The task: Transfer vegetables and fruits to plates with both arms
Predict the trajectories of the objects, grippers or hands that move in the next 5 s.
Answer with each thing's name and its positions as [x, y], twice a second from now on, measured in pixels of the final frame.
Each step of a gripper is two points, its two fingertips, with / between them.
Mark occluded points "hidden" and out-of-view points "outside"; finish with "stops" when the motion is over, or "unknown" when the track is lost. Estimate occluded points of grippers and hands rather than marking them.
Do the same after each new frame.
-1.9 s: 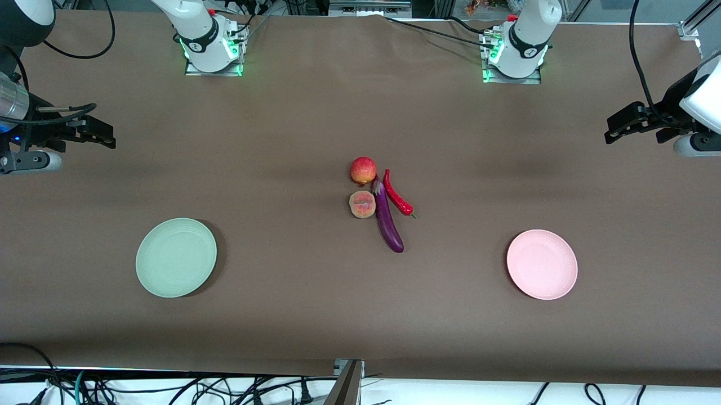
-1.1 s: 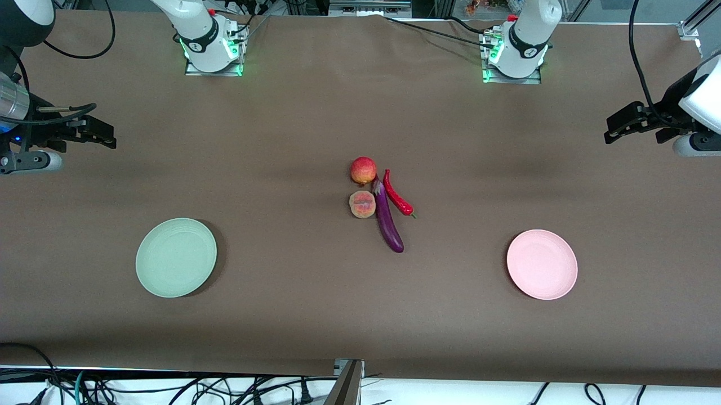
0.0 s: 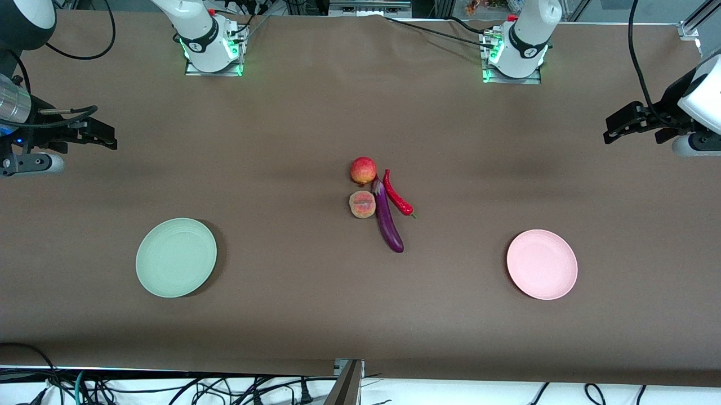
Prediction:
robot's right gripper: [68, 149]/[114, 146] [69, 150]/[114, 147] [69, 150]/[114, 147] [73, 152]/[118, 149] [84, 158]/[126, 154] [99, 165]/[139, 160] [146, 167]/[186, 162] [247, 181]/[284, 180] [328, 174]/[360, 177] [350, 168]/[380, 172] [354, 167]/[383, 171]

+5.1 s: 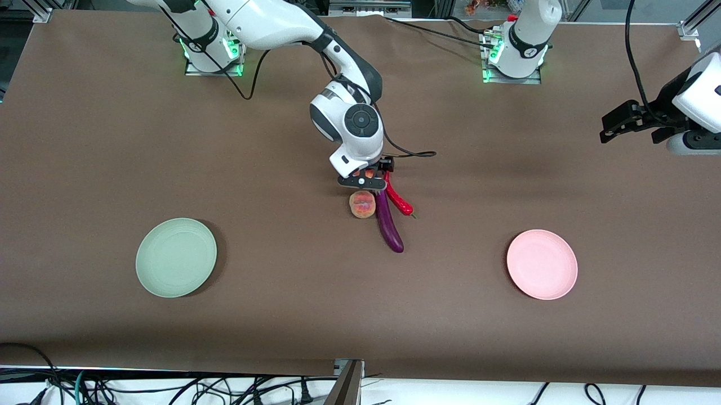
red pomegranate: [363, 170] [363, 170] [363, 170] [365, 170] [346, 182] [258, 219] [195, 237] [169, 248] [158, 255] stops
robot's left gripper: [603, 138]/[651, 138] [602, 138]/[650, 138] [587, 139]/[634, 141] [585, 142]/[631, 144] [583, 144]/[629, 145] [565, 140]/[610, 143] [542, 148]/[584, 151] [480, 186]/[517, 180] [437, 210]/[466, 195] [404, 213]/[429, 197] [397, 211]/[422, 196]
robot's right gripper: [353, 168]/[382, 171] [350, 171]/[379, 174] [350, 171]/[379, 173] [353, 170]/[377, 172] [330, 179]/[356, 181] [240, 213]/[270, 211] [170, 242]/[199, 237] [156, 251]/[184, 246] [143, 256]/[171, 251] stops

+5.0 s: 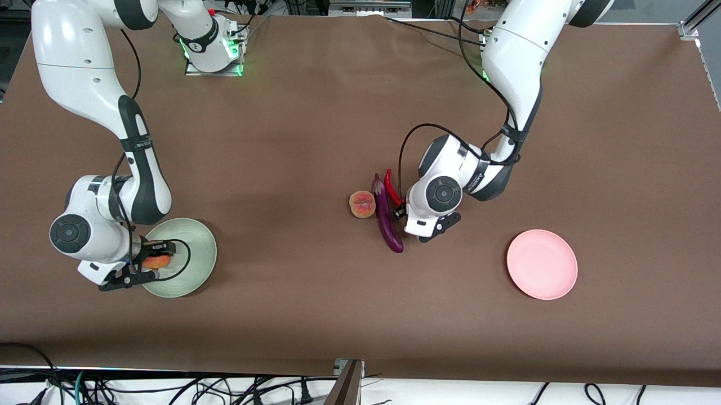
pinkish peach: [362, 204] [362, 204] [362, 204] [362, 204] [362, 204] [362, 204] [362, 204] [362, 204] [362, 204] [362, 204] [348, 213]
red chili pepper: [397, 196] [397, 195] [400, 194] [435, 199] [501, 213] [548, 234] [558, 254] [561, 259] hidden [554, 261] [554, 261]
robot's left gripper: [397, 211]/[422, 196] [394, 211]/[415, 198] [401, 208]/[408, 203] [424, 217]/[432, 213] [499, 229]/[508, 228] [546, 244]/[556, 244] [552, 269]/[562, 270] [543, 270]/[559, 272] [520, 258]/[552, 262] [462, 245]/[491, 237] [402, 227]/[427, 211]
robot's right gripper: [142, 258]/[169, 253] [143, 260]/[170, 255] [140, 262]/[172, 256] [142, 257]/[176, 248] [204, 242]/[237, 236] [284, 218]/[316, 217] [339, 204]/[369, 206] [349, 200]/[378, 202] [346, 203]/[375, 204] [347, 205]/[374, 206] [340, 214]/[365, 215]

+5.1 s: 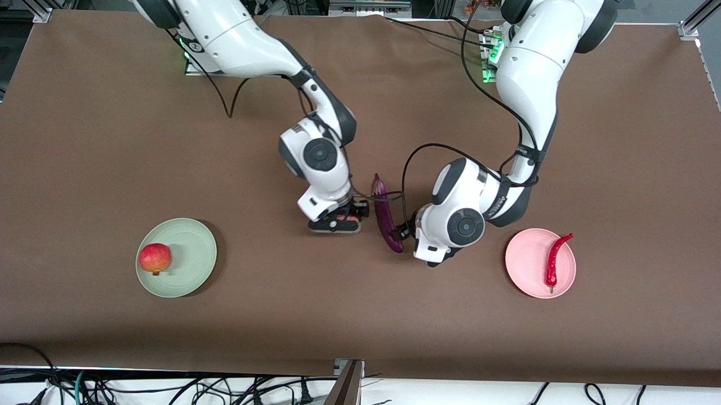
pinkish peach: [346, 215] [259, 245] [206, 256] [195, 257] stops
purple eggplant: [386, 216] [386, 216] [389, 216] [416, 216] [486, 220] [505, 229] [523, 237] [533, 243] stops
robot's left gripper: [398, 228]/[424, 211] [378, 226]/[403, 211] [384, 226]/[402, 219] [412, 232]/[424, 230] [498, 240]/[512, 242] [529, 257]/[543, 260] [532, 260]/[553, 266] [522, 252]/[555, 260] [581, 204]/[627, 212] [592, 153]/[640, 158] [594, 135]/[642, 135]
robot's right gripper: [333, 218]/[358, 219] [245, 248]/[271, 242] [188, 257]/[215, 249] [177, 259]/[204, 250] [178, 260]/[204, 252] [163, 258]/[196, 248] [131, 227]/[170, 217] [113, 176]/[157, 172] [94, 146]/[139, 143] [69, 130]/[116, 130] [79, 130]/[125, 128]

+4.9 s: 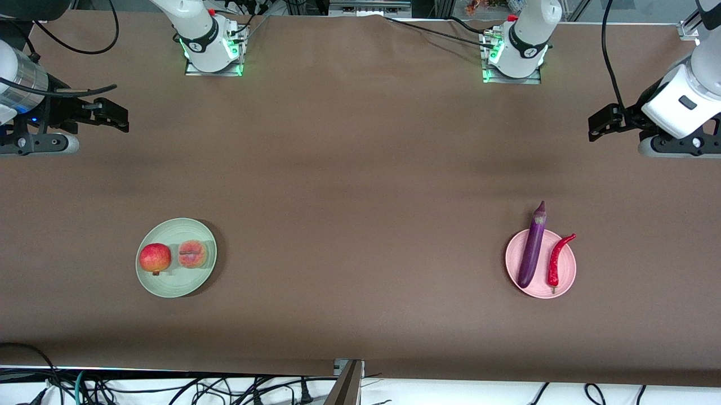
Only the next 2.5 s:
robot's left gripper: [592, 137]/[639, 138] [602, 136]/[649, 136] [613, 133]/[660, 133] [621, 144]/[668, 142] [611, 159]/[658, 159] [603, 166]/[650, 167]

